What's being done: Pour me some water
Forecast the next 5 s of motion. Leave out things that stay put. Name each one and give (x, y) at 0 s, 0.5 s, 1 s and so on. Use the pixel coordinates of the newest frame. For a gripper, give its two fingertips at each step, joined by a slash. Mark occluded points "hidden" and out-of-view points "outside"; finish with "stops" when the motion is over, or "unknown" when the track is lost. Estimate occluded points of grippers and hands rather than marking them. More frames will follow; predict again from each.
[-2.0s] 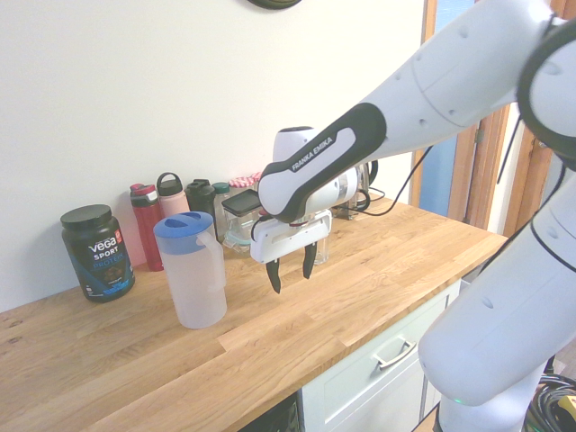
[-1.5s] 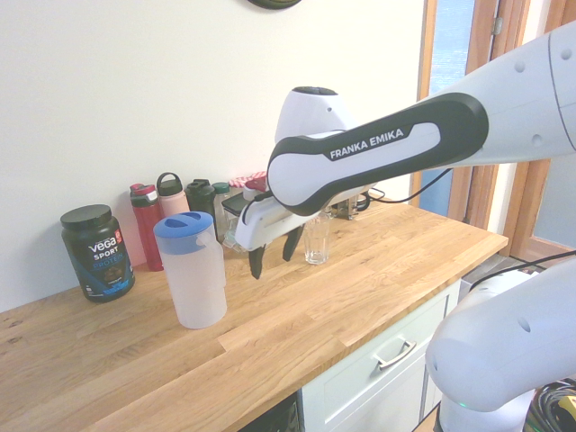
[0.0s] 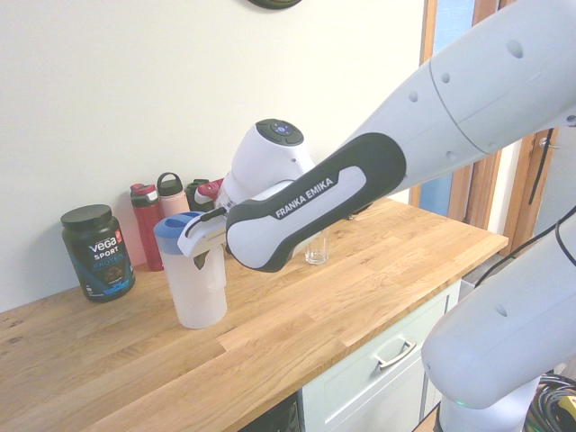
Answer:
translucent pitcher with blue lid: (193, 269) (193, 267) (193, 265) (194, 262) (222, 244) (269, 232) (309, 219) (324, 210) (338, 203) (353, 200) (359, 201)
robot gripper: (199, 268)/(229, 253) (201, 263)/(223, 252) (203, 258)/(217, 251) (206, 252)/(213, 249) (237, 230)/(243, 226) (285, 214)/(291, 210) (327, 199)/(332, 196) (342, 188)/(348, 186) (356, 180)/(360, 178) (370, 177)/(373, 175) (375, 179)/(376, 177)

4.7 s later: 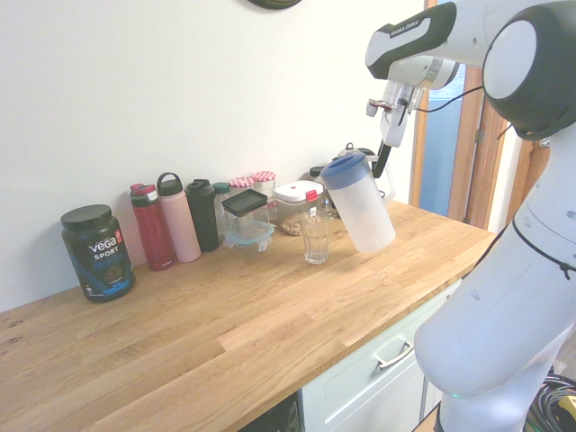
translucent pitcher with blue lid: (358, 201) (359, 202) (360, 203) (356, 204) (356, 201) (361, 191) (351, 187) (303, 198) (265, 213) (243, 232) (221, 251)
robot gripper: (375, 177)/(378, 175) (374, 180)/(374, 177) (371, 182)/(368, 179) (367, 185)/(363, 182) (368, 185)/(364, 182) (376, 172)/(373, 170) (370, 166)/(373, 164) (325, 180)/(330, 178) (288, 198)/(295, 195) (264, 220)/(271, 216) (240, 242)/(247, 238)

